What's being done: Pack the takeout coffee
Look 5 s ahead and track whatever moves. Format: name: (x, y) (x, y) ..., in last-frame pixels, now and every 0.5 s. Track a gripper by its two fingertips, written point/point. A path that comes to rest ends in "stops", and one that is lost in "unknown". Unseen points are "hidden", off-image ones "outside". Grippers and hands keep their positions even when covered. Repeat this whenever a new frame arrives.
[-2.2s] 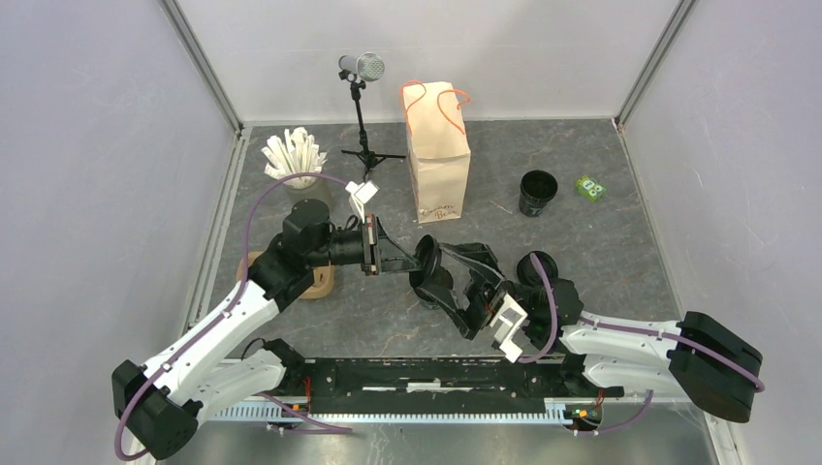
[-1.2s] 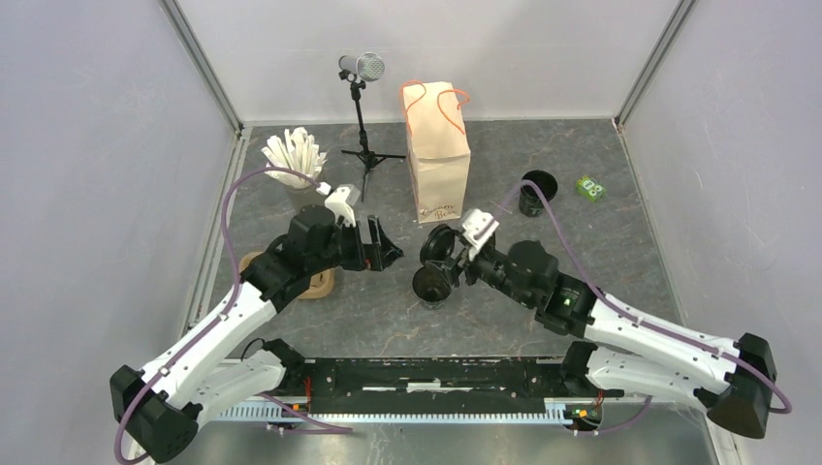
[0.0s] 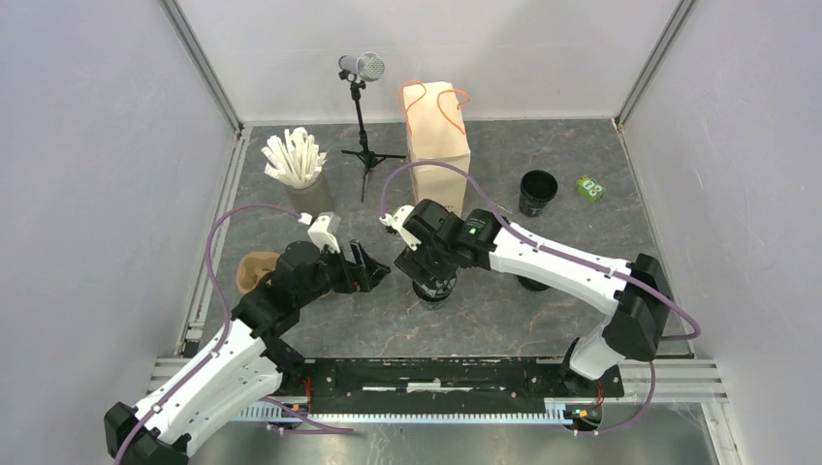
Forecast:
robot's left gripper: (362, 267)/(388, 267) (363, 266)/(388, 267) (363, 267)/(388, 267) (363, 267)/(388, 267) (364, 267)/(389, 268) (365, 269)/(390, 269) (365, 269)/(390, 270) (365, 269)/(391, 270) (370, 271)/(396, 273) (387, 266)/(412, 267) (400, 265)/(422, 266)
robot's right gripper: (425, 286)/(444, 260) (424, 290)/(442, 264) (422, 287)/(440, 261) (420, 283)/(438, 257) (423, 288)/(441, 261) (423, 289)/(440, 262) (422, 291)/(440, 262) (423, 291)/(441, 261) (443, 280)/(465, 249) (463, 262)/(492, 237) (453, 263)/(470, 247)

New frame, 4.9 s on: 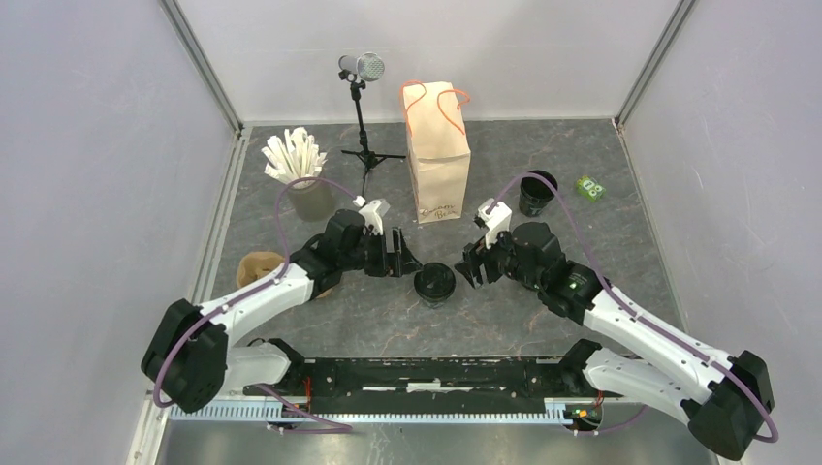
black coffee cup: (434, 286) (434, 286) (433, 286) (435, 287) (438, 290) (440, 295) (443, 298) stops
black cup lid: (434, 281) (434, 281) (433, 281) (435, 282) (438, 287) (440, 291) (443, 294) stops
robot's left gripper: (399, 266)/(421, 267) (406, 265)/(425, 267) (410, 267)/(426, 268) (416, 267)/(427, 268) (414, 273)/(428, 275) (418, 280)/(432, 282) (427, 287)/(439, 289) (433, 287)/(444, 290) stops
robot's right gripper: (455, 265)/(475, 247) (444, 262)/(449, 256) (439, 274)/(441, 271) (442, 282)/(444, 279) (443, 283)/(445, 279) (442, 287)/(444, 282) (441, 291)/(443, 284) (451, 281)/(464, 267) (458, 291)/(474, 283) (457, 297)/(467, 292) (457, 295)/(466, 290)

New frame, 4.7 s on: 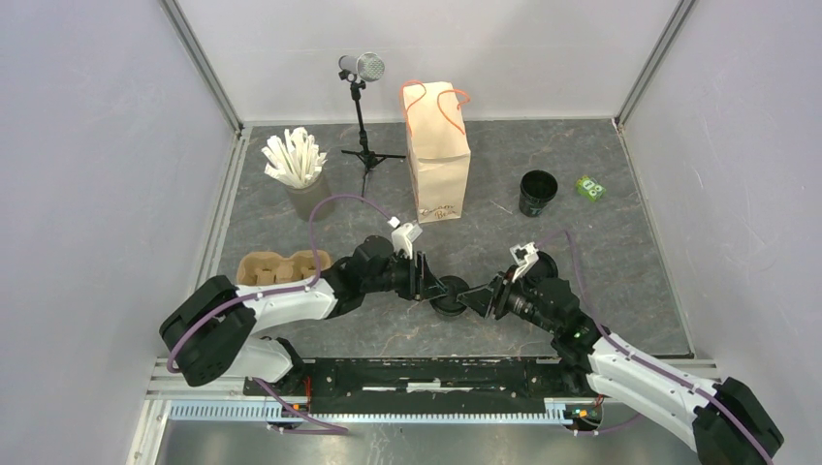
robot's right gripper: (458, 298)/(467, 293) (457, 293)/(465, 288) (458, 288)/(466, 282) (455, 282)/(462, 274) (445, 278)/(452, 267) (449, 279)/(462, 264) (460, 281)/(477, 268) (460, 280)/(461, 278) (447, 307)/(448, 304) stops

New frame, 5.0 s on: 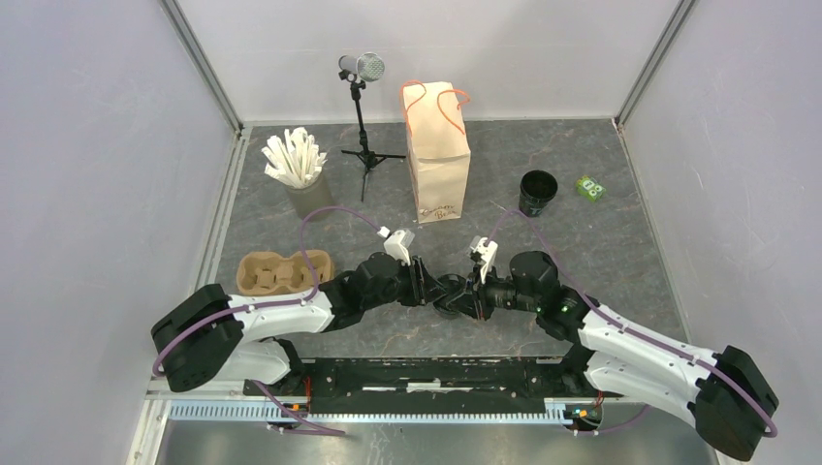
robot's left gripper: (437, 290)/(446, 290) (438, 290)/(447, 291) (439, 290)/(448, 290) (439, 289)/(449, 290) (444, 287)/(453, 290) (447, 287)/(456, 291) (446, 286)/(456, 291) (434, 291)/(453, 296) (423, 310)/(439, 307) (430, 312)/(444, 306) (441, 311)/(452, 304)
robot's right gripper: (447, 305)/(449, 302) (449, 307)/(450, 304) (450, 306)/(451, 304) (447, 305)/(449, 302) (460, 284)/(473, 275) (461, 285)/(482, 271) (460, 291)/(472, 281) stops

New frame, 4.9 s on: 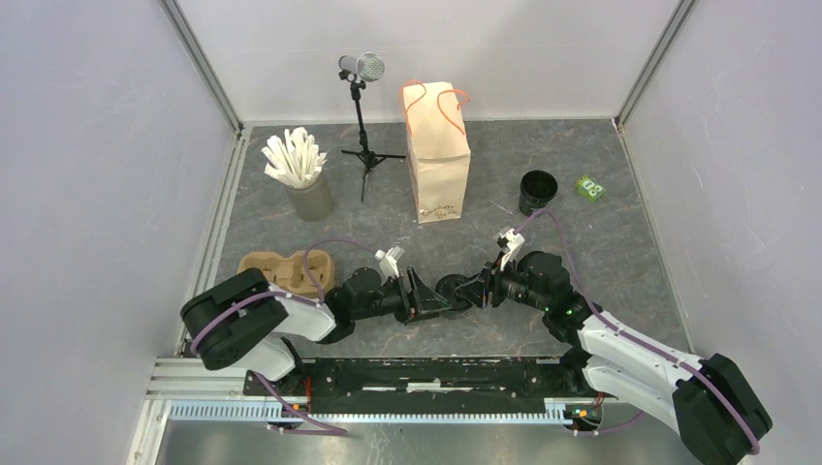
black coffee cup: (455, 297) (455, 297) (456, 294) (460, 287) (469, 295) (469, 298) (472, 301) (473, 299) (472, 292) (475, 257) hidden
black cup lid: (455, 293) (455, 293) (456, 291) (461, 285) (482, 304) (486, 307) (491, 310) (490, 309) (487, 304) (491, 268) hidden
robot's left gripper: (439, 311)/(451, 304) (448, 311)/(455, 304) (446, 310)/(453, 304) (437, 285)/(454, 282) (408, 279)/(433, 281) (412, 288)/(437, 293) (423, 287)/(445, 291) (426, 288)/(448, 292) (427, 285)/(448, 289) (408, 269)/(432, 275) (371, 267)/(398, 279)
robot's right gripper: (456, 290)/(466, 282) (456, 290)/(466, 282) (455, 291)/(467, 282) (453, 283)/(474, 269) (460, 280)/(482, 267) (472, 295)/(498, 280) (467, 307)/(489, 286) (468, 309)/(493, 290) (468, 310)/(492, 291) (476, 266)/(505, 243) (502, 267)/(523, 236)

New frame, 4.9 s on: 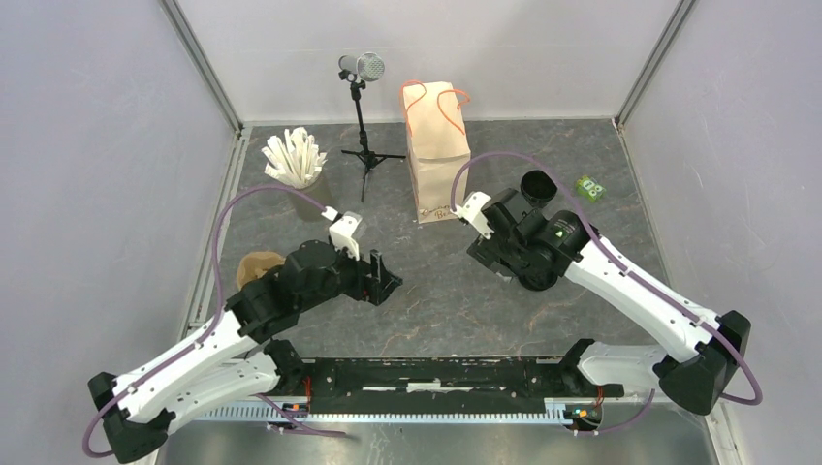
black coffee cup: hidden hidden hidden hidden hidden (471, 304) (472, 305) (466, 311) (460, 318) (456, 328) (458, 322)
black cup lid: hidden hidden hidden hidden hidden (471, 302) (473, 302) (467, 308) (461, 314) (456, 324) (459, 317)
robot's left gripper: (374, 267)/(400, 278) (353, 262)/(380, 274) (341, 256)/(369, 266) (337, 256)/(367, 265) (340, 259)/(368, 266) (357, 252)/(386, 257) (377, 264)/(403, 267) (420, 280)/(442, 285) (434, 293)/(455, 300) (430, 300)/(444, 305) (406, 257)/(427, 261)
robot's right gripper: (501, 264)/(523, 233) (484, 305)/(489, 265) (486, 321)/(478, 282) (480, 321)/(468, 283) (474, 323)/(458, 286) (477, 326)/(457, 292) (480, 320)/(456, 291) (476, 325)/(446, 305) (474, 327)/(443, 307) (477, 326)/(447, 306) (460, 335)/(443, 303)

